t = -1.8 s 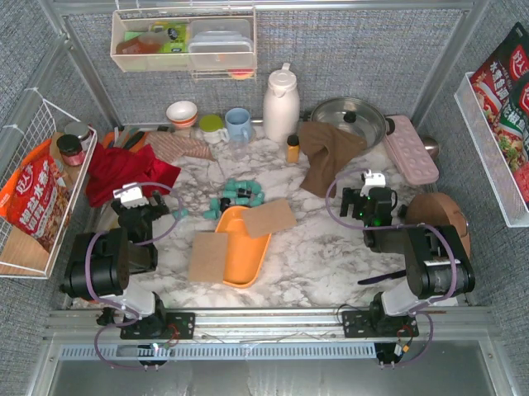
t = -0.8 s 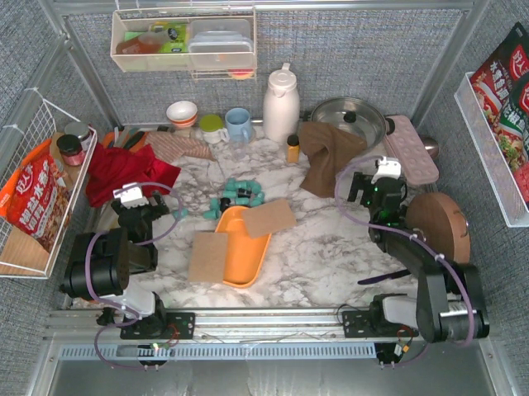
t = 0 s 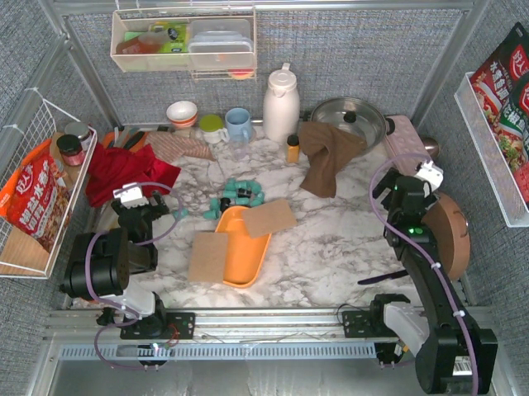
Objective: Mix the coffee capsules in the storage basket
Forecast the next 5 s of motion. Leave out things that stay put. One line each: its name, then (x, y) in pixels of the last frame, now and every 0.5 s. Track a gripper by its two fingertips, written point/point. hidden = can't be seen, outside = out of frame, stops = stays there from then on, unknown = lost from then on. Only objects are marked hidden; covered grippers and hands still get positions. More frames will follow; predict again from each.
brown cardboard sheet: (269, 218) (269, 218) (269, 218) hidden hidden (269, 218) (269, 217) (271, 214) (325, 188) (368, 180) (380, 184)
robot's left gripper: (133, 200)/(160, 193) (133, 200)/(160, 193) (122, 181)/(149, 169) (129, 179)/(153, 164) (127, 196)/(153, 181) (127, 198)/(153, 183) stops
robot's right gripper: (382, 185)/(409, 200) (344, 188)/(374, 193) (288, 209)/(313, 193) (256, 232)/(272, 206) (243, 244)/(255, 219) (247, 239)/(255, 219) (251, 227)/(254, 221) (257, 215)/(257, 215) (306, 174)/(306, 174) (366, 171)/(366, 171) (376, 170)/(376, 170)

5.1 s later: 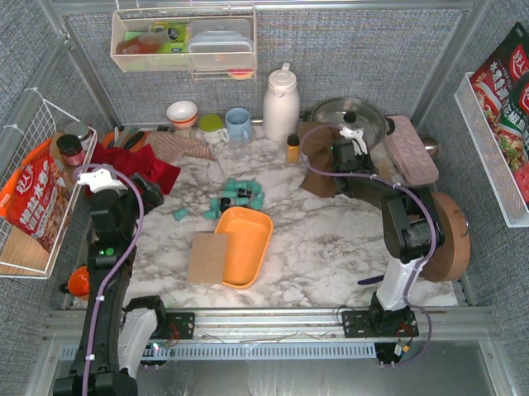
brown cardboard sheet: (208, 257) (208, 257) (208, 257) (208, 257) (208, 257) (208, 257) (208, 257) (210, 255) (211, 252) (212, 248) (222, 218)
robot's left gripper: (131, 198)/(156, 184) (131, 198)/(157, 184) (138, 203)/(163, 190) (161, 227)/(184, 213) (184, 256)/(202, 243) (185, 256)/(202, 244) (185, 257)/(202, 245) (192, 257)/(206, 246) (197, 246)/(201, 243) (201, 238)/(201, 238) (214, 207)/(214, 207)
robot's right gripper: (377, 169)/(377, 169) (368, 167)/(393, 169) (340, 160)/(370, 161) (295, 200)/(323, 190) (261, 226)/(282, 209) (225, 245)/(239, 231) (217, 245)/(228, 236) (219, 244)/(229, 236) (219, 244)/(229, 235) (220, 240)/(230, 231) (239, 221)/(254, 207)

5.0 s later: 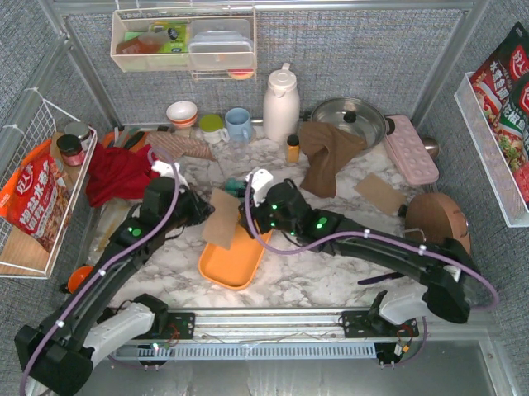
brown cardboard sheet: (222, 218) (247, 215) (256, 208) hidden hidden (360, 186) (360, 196) (360, 196) hidden (360, 196) (360, 196)
robot's left gripper: (214, 207)/(214, 207) (244, 212)/(244, 212) (252, 210)/(253, 213) (202, 176)/(230, 192) (179, 195)/(210, 199) (175, 202)/(207, 205) (176, 202)/(207, 205) (177, 208)/(208, 208) (160, 219)/(188, 209) (163, 213)/(188, 199) (171, 220)/(197, 209)
robot's right gripper: (239, 221)/(254, 207) (267, 211)/(277, 195) (267, 215)/(267, 215) (315, 197)/(315, 197) (368, 211)/(368, 211) (361, 186)/(361, 186) (363, 188)/(379, 204) (344, 182)/(373, 188) (320, 190)/(349, 184) (307, 200)/(333, 189) (279, 220)/(298, 216)

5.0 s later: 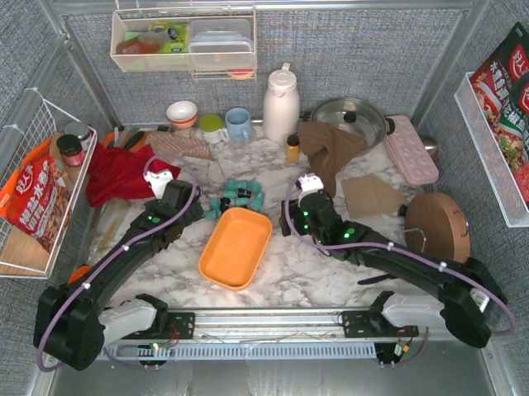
orange plastic basket: (236, 248) (236, 248) (236, 249) (248, 250) (281, 238) (301, 227) (298, 219) (296, 215) stops
robot's left gripper: (171, 221)/(197, 209) (170, 216)/(196, 205) (166, 220)/(193, 211) (165, 220)/(192, 211) (168, 219)/(194, 210) (170, 219)/(196, 210) (172, 218)/(197, 209) (172, 218)/(198, 209) (182, 217)/(205, 211) (197, 212)/(219, 208) (196, 214)/(218, 211)
robot's right gripper: (280, 219)/(300, 214) (259, 239)/(275, 237) (259, 240)/(263, 240) (273, 227)/(274, 227) (318, 205)/(319, 205) (319, 212)/(320, 213) (318, 200)/(319, 201) (311, 194)/(325, 196) (326, 184)/(346, 183) (318, 192)/(338, 187) (313, 195)/(332, 189)

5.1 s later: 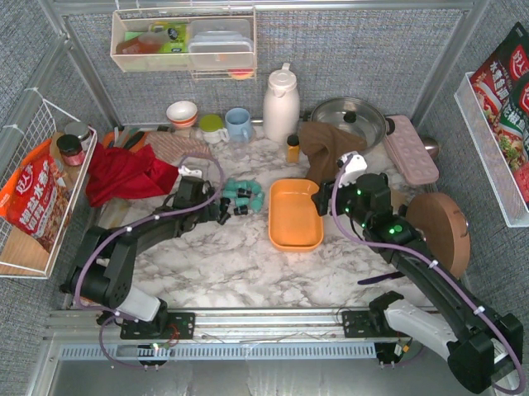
robot's left gripper: (197, 215)/(218, 212) (201, 214)/(219, 211) (203, 216)/(217, 213) (201, 211)/(213, 209) (226, 194)/(238, 197) (253, 201)/(262, 212) (259, 204)/(268, 217) (255, 200)/(268, 218) (233, 187)/(257, 210) (187, 183)/(220, 191) (175, 192)/(208, 198)
robot's right gripper: (312, 196)/(331, 189) (311, 196)/(329, 190) (310, 196)/(328, 190) (309, 197)/(327, 190) (296, 199)/(314, 191) (269, 204)/(285, 196) (255, 207)/(268, 202) (256, 207)/(262, 204) (267, 197)/(274, 194) (295, 196)/(303, 193) (290, 198)/(297, 195)

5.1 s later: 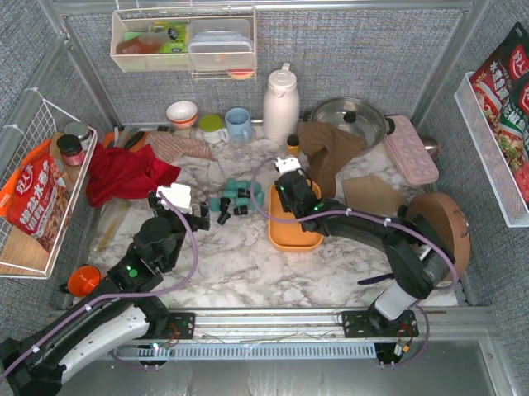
robot's left gripper: (175, 192)/(208, 198) (173, 192)/(206, 197) (175, 192)/(208, 198) (170, 195)/(202, 196) (160, 204)/(187, 196) (167, 215)/(190, 206) (171, 218)/(189, 210) (171, 216)/(184, 210) (180, 198)/(193, 193) (217, 194)/(231, 199) (256, 217)/(264, 231)
robot's right gripper: (285, 195)/(293, 192) (274, 188)/(289, 185) (290, 170)/(321, 166) (318, 188)/(348, 184) (311, 196)/(340, 190) (310, 199)/(338, 193) (309, 200)/(337, 193) (308, 200)/(337, 193) (305, 202)/(333, 195) (301, 203)/(328, 196) (286, 210)/(309, 201)

